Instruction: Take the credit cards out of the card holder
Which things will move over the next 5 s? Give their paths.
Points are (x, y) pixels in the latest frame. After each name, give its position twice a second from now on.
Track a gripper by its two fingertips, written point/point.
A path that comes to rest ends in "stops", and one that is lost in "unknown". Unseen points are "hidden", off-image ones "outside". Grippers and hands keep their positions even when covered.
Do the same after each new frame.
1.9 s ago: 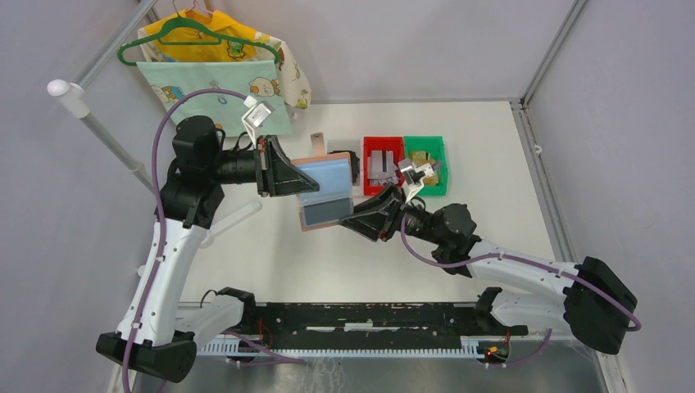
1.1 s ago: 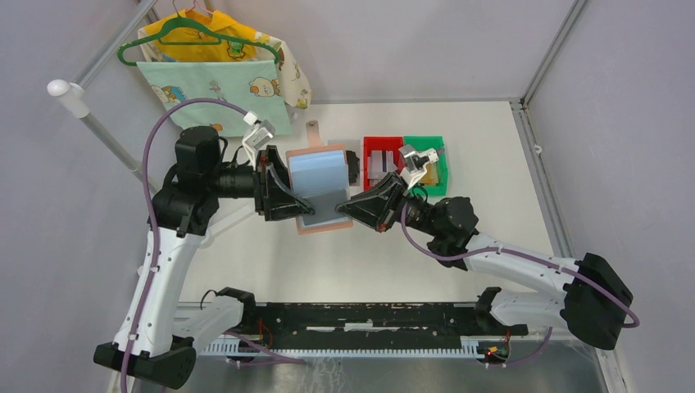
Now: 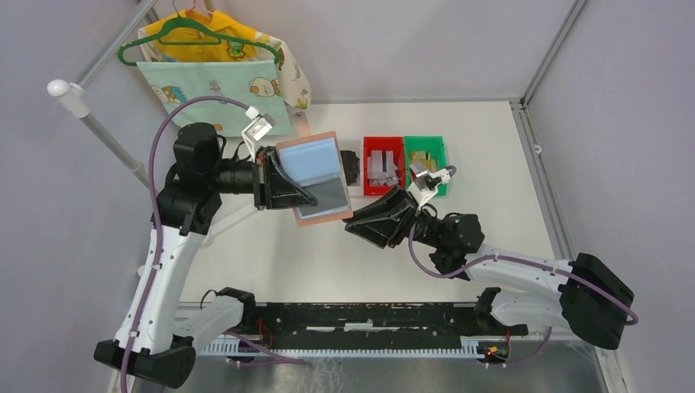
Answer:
tan card holder with blue sleeves: (314, 178) (312, 178) (311, 177) (309, 177) (308, 179) (301, 178) (308, 200) (315, 196) hidden hidden (285, 206)
robot's left gripper: (316, 199)/(316, 199) (315, 199)/(315, 199) (314, 200)/(314, 200) (314, 199)/(314, 199) (313, 202)/(313, 202) (312, 195)/(313, 212) (289, 192)/(304, 224) (291, 188)/(306, 219) (291, 194)/(307, 225) (293, 193)/(309, 222) (281, 194)/(302, 225)
robot's right gripper: (345, 227)/(342, 219) (345, 223)/(341, 212) (340, 211)/(338, 206) (338, 207)/(336, 203) (335, 203)/(332, 200) (319, 193)/(319, 193) (327, 200)/(327, 200) (360, 206)/(360, 206) (346, 203)/(346, 203) (332, 213)/(332, 213) (312, 206)/(312, 206)

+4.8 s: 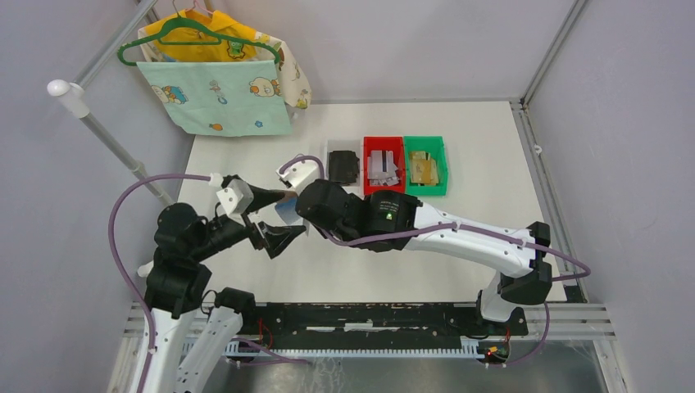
tan card holder with blue sleeves: (293, 210) (267, 198) (259, 197) (256, 197) (256, 198) (260, 199) (264, 200) (273, 204) (282, 210) (290, 215) (293, 219)
black credit card: hidden hidden hidden hidden hidden hidden hidden (290, 216) (301, 220) (310, 223) (304, 222)
robot's left gripper: (286, 194)/(305, 223) (274, 192)/(298, 225) (255, 183)/(285, 211) (253, 182)/(284, 211) (251, 187)/(281, 216) (248, 185)/(277, 213) (240, 179)/(272, 204) (247, 173)/(276, 202) (274, 179)/(293, 215) (287, 196)/(292, 208) (297, 213)/(298, 220)
robot's right gripper: (319, 210)/(319, 210) (291, 199)/(291, 199) (283, 201)/(283, 201) (279, 198)/(279, 198) (277, 202)/(277, 202) (271, 199)/(271, 199) (279, 199)/(279, 199) (296, 211)/(296, 211) (309, 211)/(309, 211) (315, 217)/(315, 217) (320, 223)/(320, 223)

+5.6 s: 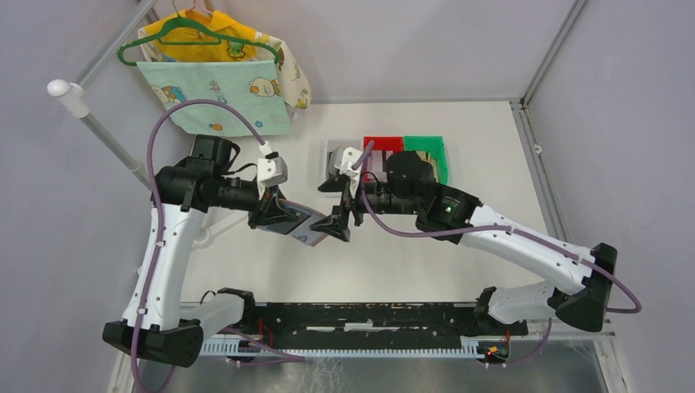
tan card holder with blue sleeves: (296, 223) (307, 231) (315, 228) (325, 226) (329, 226) (324, 218) (317, 205) (315, 198) (313, 191) (312, 191) (314, 198)
black credit card: (289, 221) (298, 225) (303, 222) (312, 225) (317, 226) (314, 218) (313, 206) (313, 199) (314, 192) (313, 193) (313, 199)
robot's left gripper: (298, 214)/(298, 217) (304, 225)/(304, 227) (306, 218)/(305, 240) (308, 222)/(307, 238) (312, 223)/(312, 230) (315, 219)/(315, 223) (314, 197)/(315, 199) (317, 189)/(317, 190) (316, 194)/(316, 195) (315, 195)/(315, 196) (315, 199)/(315, 200)
robot's right gripper: (312, 225)/(319, 190) (306, 231)/(306, 224) (314, 219)/(314, 219) (320, 219)/(320, 219) (328, 220)/(328, 220) (326, 215)/(328, 199) (346, 207)/(349, 192) (327, 217)/(328, 209) (322, 207)/(322, 201) stops

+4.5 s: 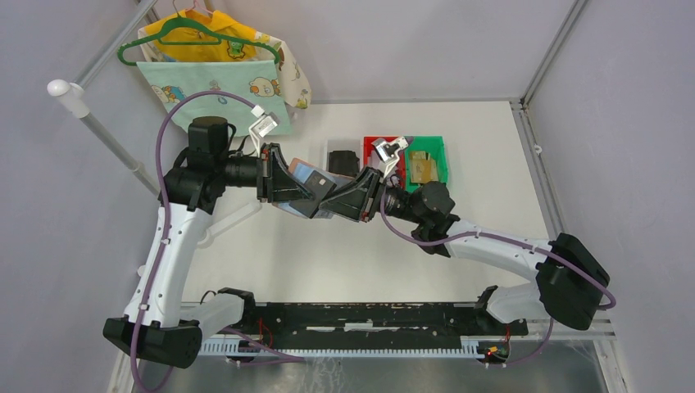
tan card holder with blue sleeves: (312, 191) (314, 198) (316, 202) (317, 202) (317, 197) (316, 195) (314, 199) (314, 204) (314, 209) (312, 215) (309, 222)
black credit card: (313, 193) (313, 199) (322, 205) (322, 205) (338, 212) (392, 186) (367, 160) (355, 163) (344, 167) stops
robot's left gripper: (315, 195)/(315, 196) (315, 200)/(315, 201) (316, 203)/(316, 204) (316, 203)/(316, 204) (315, 200)/(315, 200) (314, 197)/(314, 197) (310, 200)/(310, 201) (309, 208)/(309, 209) (308, 211)/(308, 212) (306, 216)/(306, 218) (303, 225)/(304, 226)
robot's right gripper: (319, 204)/(318, 201) (319, 206)/(319, 206) (328, 212)/(328, 212) (325, 208)/(325, 207) (342, 213)/(342, 213) (397, 188)/(397, 188) (371, 160)/(371, 160) (344, 157)/(344, 157) (344, 162)/(348, 161) (337, 140)/(352, 133) (337, 181)/(343, 160)

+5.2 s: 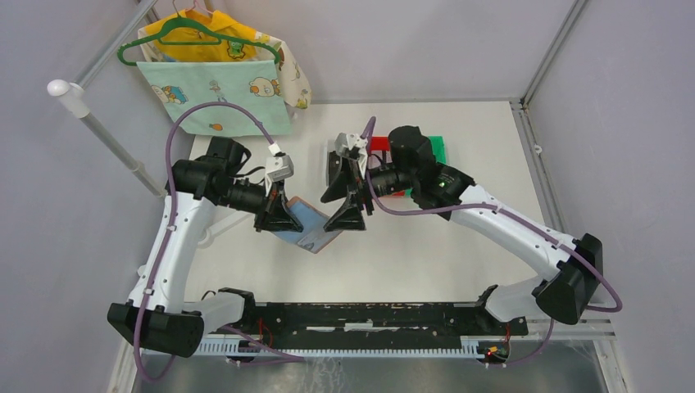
tan card holder with blue sleeves: (308, 225) (311, 233) (314, 217) (320, 214) (318, 220) (313, 219) (310, 214) (321, 199) (333, 199) stops
robot's left gripper: (303, 226)/(304, 227) (303, 235)/(303, 237) (307, 217)/(307, 245) (313, 198)/(315, 212) (315, 212)/(315, 212) (311, 224)/(311, 224) (308, 212)/(310, 235) (312, 203)/(313, 220) (314, 202)/(314, 210) (315, 205)/(315, 205) (311, 208)/(311, 208)
robot's right gripper: (325, 226)/(323, 200) (302, 230)/(302, 229) (313, 213)/(313, 213) (328, 207)/(328, 207) (324, 220)/(321, 199) (321, 225)/(320, 208) (319, 214)/(319, 214) (335, 203)/(335, 203) (346, 206)/(346, 206) (354, 217)/(351, 195) (340, 201)/(340, 199)

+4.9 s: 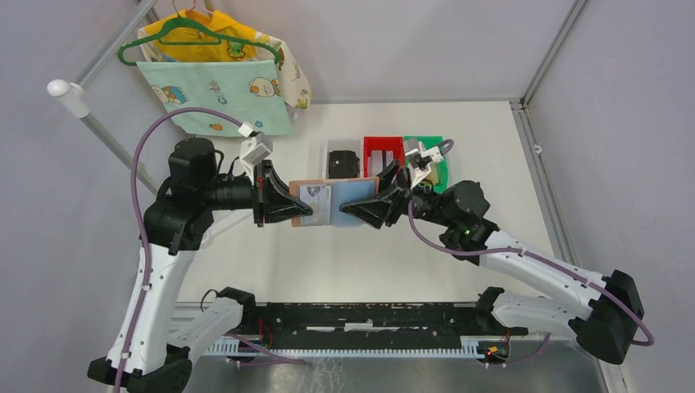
tan card holder with blue sleeves: (336, 202) (333, 206) (333, 209) (330, 213) (328, 210) (326, 198) (325, 196) (324, 196) (319, 191) (325, 198) (329, 204)
robot's left gripper: (312, 207)/(312, 208) (314, 209)/(313, 222) (315, 213)/(312, 225) (313, 221)/(312, 223) (314, 211)/(314, 213) (312, 202)/(313, 203) (313, 202)/(313, 204) (313, 204)/(313, 205) (310, 200)/(311, 201) (312, 201)/(313, 203) (317, 212)/(316, 214)
robot's right gripper: (340, 205)/(342, 193) (339, 204)/(339, 203) (342, 210)/(342, 209) (336, 217)/(336, 216) (368, 193)/(369, 177) (344, 214)/(344, 199) (331, 217)/(329, 205) (324, 213)/(322, 202) (315, 199)/(315, 198) (319, 203)/(319, 203) (329, 213)/(329, 213)

